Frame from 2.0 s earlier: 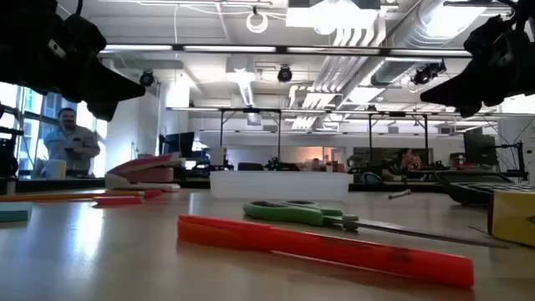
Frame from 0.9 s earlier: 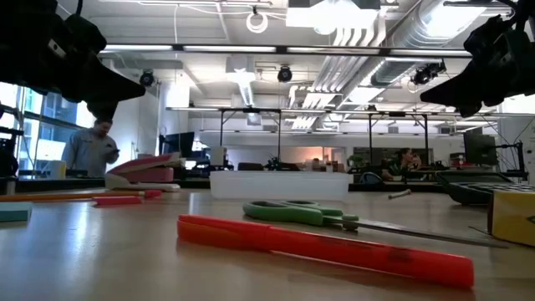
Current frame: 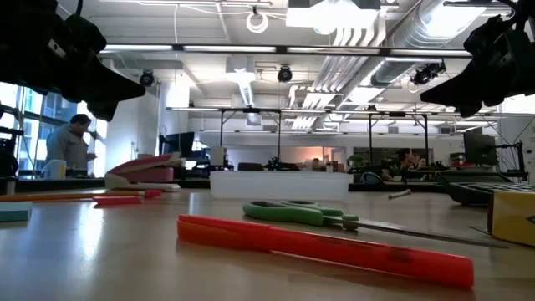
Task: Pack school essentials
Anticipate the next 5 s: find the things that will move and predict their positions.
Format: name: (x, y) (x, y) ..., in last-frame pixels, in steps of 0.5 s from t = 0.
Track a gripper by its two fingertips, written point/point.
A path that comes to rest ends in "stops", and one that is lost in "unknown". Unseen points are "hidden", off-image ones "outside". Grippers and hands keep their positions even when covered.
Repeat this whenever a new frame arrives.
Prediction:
robot's left gripper: (142, 76)/(142, 76) (142, 76)/(142, 76) (142, 76)/(142, 76) (144, 78)/(144, 78) (153, 64)/(153, 64) (154, 66)/(154, 66) (153, 75)/(153, 75) stops
robot's right gripper: (421, 99)/(421, 99) (421, 99)/(421, 99) (421, 99)/(421, 99) (420, 94)/(420, 94) (414, 53)/(414, 53) (422, 44)/(425, 48) (412, 69)/(418, 72) (424, 109)/(431, 111) (409, 145)/(415, 147) (370, 134)/(373, 136) (357, 99)/(359, 99)

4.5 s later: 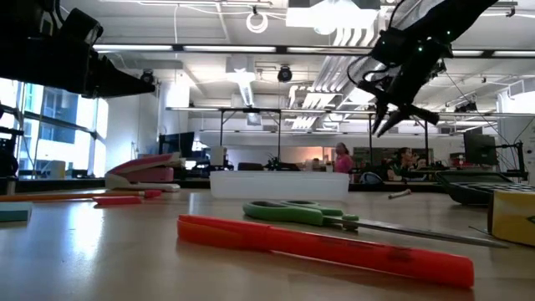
grey pen: (400, 194) (400, 194) (400, 194) (400, 194) (400, 194) (400, 194) (400, 194) (400, 194) (400, 194) (386, 178) (334, 146)
robot's right gripper: (370, 134)/(373, 136) (357, 99)/(359, 99) (371, 127)/(383, 130) (381, 161)/(395, 163) (393, 178)/(408, 177) (396, 183)/(410, 183) (396, 190)/(410, 190) (399, 197)/(408, 196) (401, 197)/(403, 197) (383, 180)/(384, 180) (313, 136)/(314, 136)

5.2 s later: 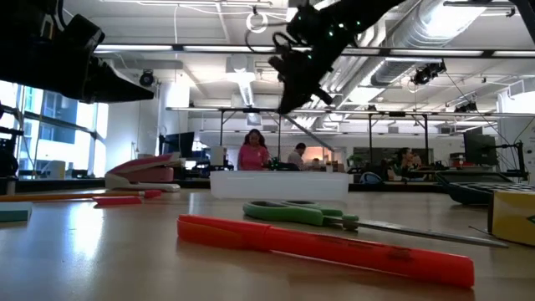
grey pen: (306, 131) (299, 140) (293, 149) (288, 156) hidden hidden hidden hidden hidden hidden hidden
robot's left gripper: (152, 82)/(152, 82) (152, 83)/(152, 83) (152, 83)/(152, 83) (152, 83)/(152, 83) (150, 88)/(150, 88) (148, 93)/(151, 87) (159, 51)/(161, 42) (150, 84)/(152, 76) (144, 140)/(148, 135) (151, 166)/(155, 163) (145, 185)/(149, 184)
robot's right gripper: (277, 111)/(278, 112) (247, 112)/(248, 112) (247, 135)/(248, 135) (253, 139)/(255, 140) (254, 135)/(260, 138) (281, 94)/(286, 97) (320, 64)/(325, 65) (316, 62)/(321, 65) stops

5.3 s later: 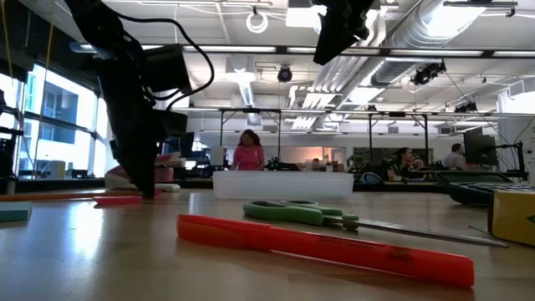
orange pencil with pink eraser cap: (77, 196) (77, 195) (157, 153) (214, 137) (262, 127) (274, 141) (275, 144) hidden hidden hidden hidden
white plastic tray: (283, 185) (283, 185) (283, 185) (283, 185) (283, 185) (283, 185) (283, 185) (278, 185) (274, 185) stops
robot's left gripper: (146, 186)/(147, 186) (151, 182)/(152, 182) (215, 124)/(215, 125) (268, 71)/(268, 72) (305, 96)/(304, 98) (319, 105)/(319, 107) (314, 112)/(313, 114) (308, 121)/(308, 125) (302, 112)/(303, 118) (269, 99)/(269, 101) (230, 54)/(229, 49)
robot's right gripper: (316, 63)/(321, 65) (316, 62)/(321, 65) (316, 63)/(321, 65) (318, 63)/(324, 64) (320, 62)/(327, 62) (320, 62)/(327, 63) (320, 65)/(327, 66) (324, 68)/(330, 69) (325, 69)/(332, 69) (326, 67)/(332, 68) (322, 51)/(328, 55)

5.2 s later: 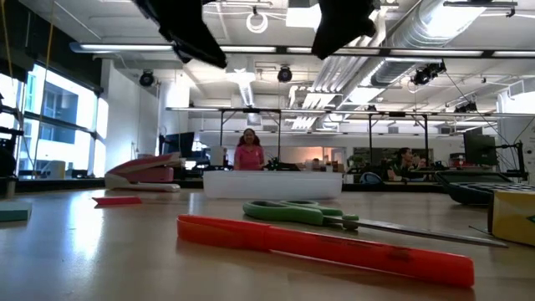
robot's left gripper: (225, 53)/(224, 47) (196, 87)/(194, 79) (179, 100)/(175, 94) (181, 103)/(178, 97) (182, 101)/(179, 96) (185, 99)/(181, 95) (181, 107)/(178, 104) (180, 107)/(178, 104) (152, 125)/(149, 123) stops
robot's right gripper: (314, 55)/(320, 59) (289, 19)/(295, 29) outside outside/(289, 13) outside (256, 22)/(268, 35) (244, 68)/(268, 84) (246, 127)/(278, 136) (264, 179)/(295, 179) (266, 197)/(298, 193) (274, 224)/(305, 218)

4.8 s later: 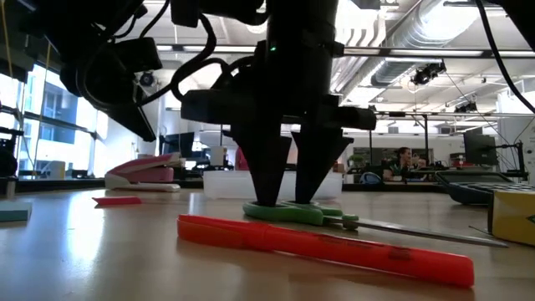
green-handled scissors: (351, 221) (351, 221) (356, 220) (358, 220) (352, 206) (325, 176) (285, 136) (271, 139) (271, 157) hidden hidden
robot's left gripper: (152, 125)/(149, 123) (152, 125)/(149, 123) (152, 125)/(149, 123) (152, 125)/(149, 123) (150, 126)/(147, 125) (143, 131)/(140, 131) (150, 127)/(147, 128) stops
robot's right gripper: (269, 212)/(300, 207) (284, 239)/(306, 234) (291, 239)/(303, 236) (289, 238)/(301, 235) (284, 201)/(294, 199) (263, 146)/(271, 146) (245, 98)/(252, 98) (242, 128)/(248, 127) (242, 151)/(248, 150) (243, 161)/(250, 160) (256, 154)/(267, 151)

